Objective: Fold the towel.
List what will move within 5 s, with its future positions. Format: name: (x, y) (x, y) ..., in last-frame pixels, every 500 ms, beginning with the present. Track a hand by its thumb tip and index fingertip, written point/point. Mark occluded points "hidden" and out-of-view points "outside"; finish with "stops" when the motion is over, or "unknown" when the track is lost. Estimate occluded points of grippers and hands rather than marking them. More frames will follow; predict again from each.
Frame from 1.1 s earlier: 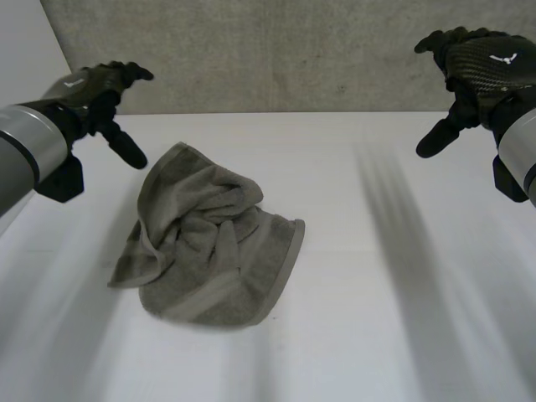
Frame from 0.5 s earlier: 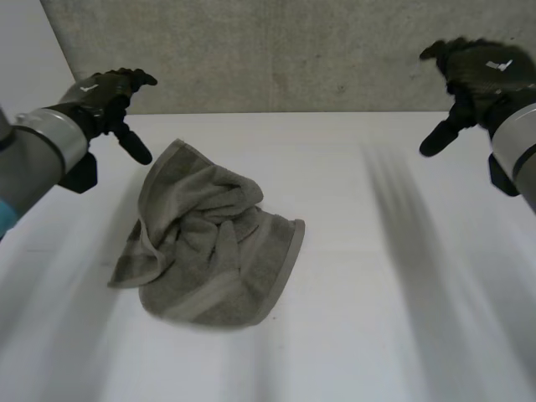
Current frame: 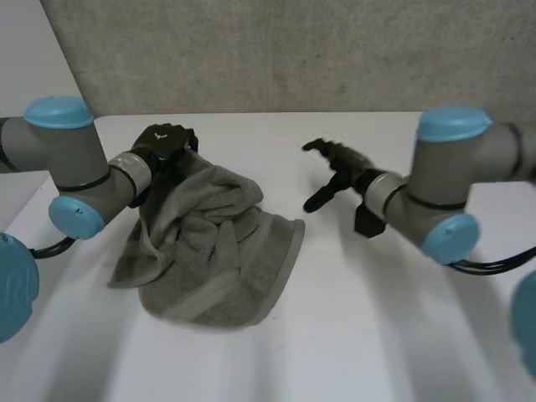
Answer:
gray towel: (208, 243) (201, 237) (227, 153) (261, 123) (279, 168) (297, 214) (293, 211) (300, 147) (299, 84) (297, 21) (285, 187)
left robot hand: (184, 154)/(194, 149) (139, 148)/(150, 141) outside outside outside (134, 153)/(147, 144) (133, 156)/(146, 147) (116, 116)/(128, 105) outside outside (141, 192)/(152, 184)
right robot hand: (307, 209)/(303, 148) (242, 223)/(238, 170) outside outside outside (390, 200)/(362, 156) (386, 191)/(374, 176) (463, 81)/(447, 63) outside outside (420, 205)/(405, 193)

